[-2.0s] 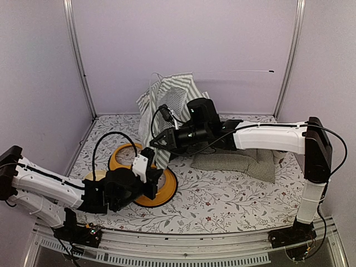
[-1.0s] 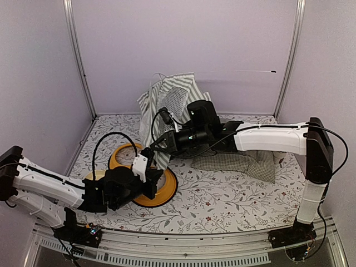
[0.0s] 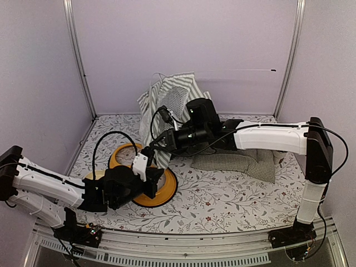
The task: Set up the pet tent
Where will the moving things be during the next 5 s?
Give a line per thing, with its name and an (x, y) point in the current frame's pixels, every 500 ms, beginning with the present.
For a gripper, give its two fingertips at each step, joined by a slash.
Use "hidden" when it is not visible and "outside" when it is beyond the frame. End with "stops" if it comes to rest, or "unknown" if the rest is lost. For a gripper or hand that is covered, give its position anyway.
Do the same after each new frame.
robot's left gripper: (163, 172)/(163, 172) (163, 172)/(163, 172) (162, 172)/(162, 172) (162, 172)/(162, 172) (161, 171)/(161, 171) (161, 169)/(161, 169) (160, 169)/(160, 169) (158, 169)/(158, 169) (158, 169)/(158, 169) (157, 170)/(157, 170) (152, 166)/(154, 167)

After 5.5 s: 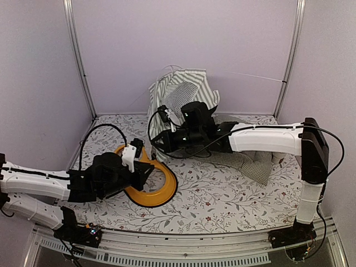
green striped pet tent: (181, 111) (182, 117) (183, 126) (182, 127) (181, 127) (181, 127) (182, 123) (184, 118) (178, 112) (166, 94) (166, 95)
robot's left gripper: (150, 165)/(153, 167) (149, 158)/(155, 160) (132, 107)/(144, 107) (149, 100)/(161, 100) (161, 96)/(168, 96) (168, 93)/(168, 93) (160, 85)/(160, 85) (155, 74)/(155, 74) (151, 72)/(151, 72) (147, 55)/(147, 55) (148, 56)/(148, 56)
robot's right gripper: (153, 142)/(153, 142) (153, 142)/(153, 142) (160, 167)/(168, 163) (168, 161)/(182, 153) (197, 130)/(214, 131) (200, 115)/(208, 117) (216, 119)/(216, 119) (223, 126)/(223, 126) (218, 130)/(221, 131) (203, 117)/(215, 113) (225, 110)/(240, 107)

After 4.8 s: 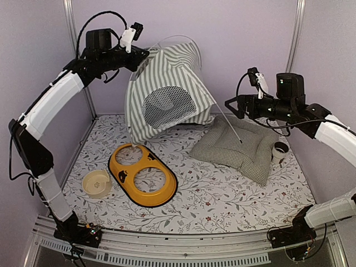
green striped pet tent: (167, 93) (164, 99) (164, 103) (164, 104) (161, 106) (158, 106) (154, 111) (149, 125) (125, 117) (127, 113) (151, 100)
robot's left gripper: (147, 53)/(147, 53) (147, 58)/(147, 58) (149, 61)/(149, 61) (147, 66)/(147, 66) (144, 65)/(144, 65) (141, 65)/(141, 65) (134, 67)/(134, 67) (151, 68)/(160, 72) (127, 64)/(145, 68) (128, 75)/(148, 80) (149, 71)/(163, 82)
robot's right gripper: (225, 104)/(241, 102) (221, 131)/(233, 126) (215, 152)/(220, 147) (219, 145)/(231, 137) (212, 152)/(219, 145) (212, 158)/(216, 155) (212, 168)/(212, 168) (199, 183)/(200, 183) (181, 174)/(181, 174) (181, 154)/(181, 153) (210, 139)/(211, 139)

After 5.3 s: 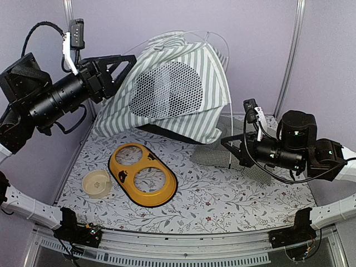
green striped pet tent: (167, 92) (162, 74) (164, 65) (165, 59) (163, 57) (163, 56) (164, 56) (164, 56) (165, 60) (168, 66) (154, 79)
robot's left gripper: (123, 58)/(136, 58) (152, 124)/(161, 130) (170, 136)/(185, 145) (169, 116)/(188, 123) (171, 102)/(186, 108) (173, 99)/(191, 106) (175, 99)/(194, 107) (181, 99)/(182, 99) (179, 122)/(179, 122) (173, 129)/(173, 129) (176, 134)/(177, 134)
robot's right gripper: (222, 140)/(222, 140) (202, 126)/(202, 125) (187, 110)/(187, 110) (184, 102)/(185, 102) (182, 98)/(183, 98) (182, 99)/(183, 99) (185, 99)/(185, 99) (186, 98)/(187, 98) (186, 88)/(187, 88) (183, 89)/(183, 89) (182, 91)/(183, 91)

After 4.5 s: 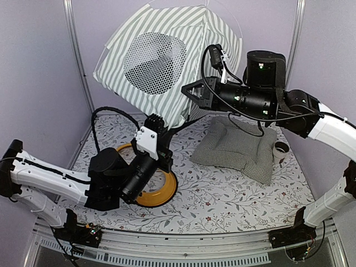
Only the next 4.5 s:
green striped pet tent: (169, 65) (155, 78) (155, 90) (174, 98) (169, 98) (171, 100) (173, 104) (174, 108) (175, 113) (176, 117)
robot's left gripper: (173, 129)/(174, 129) (176, 134)/(177, 134) (176, 135)/(176, 136) (174, 142)/(175, 142) (174, 142)/(174, 142) (174, 141)/(175, 141) (179, 144)/(180, 144) (182, 147)/(187, 150) (159, 112)/(171, 111) (160, 110)/(170, 108)
robot's right gripper: (183, 89)/(183, 89) (182, 91)/(183, 91) (179, 99)/(179, 99) (180, 100)/(181, 100) (180, 101)/(181, 101) (179, 105)/(180, 105) (178, 108)/(179, 108) (185, 133)/(185, 133) (181, 140)/(181, 140) (176, 146)/(177, 146)

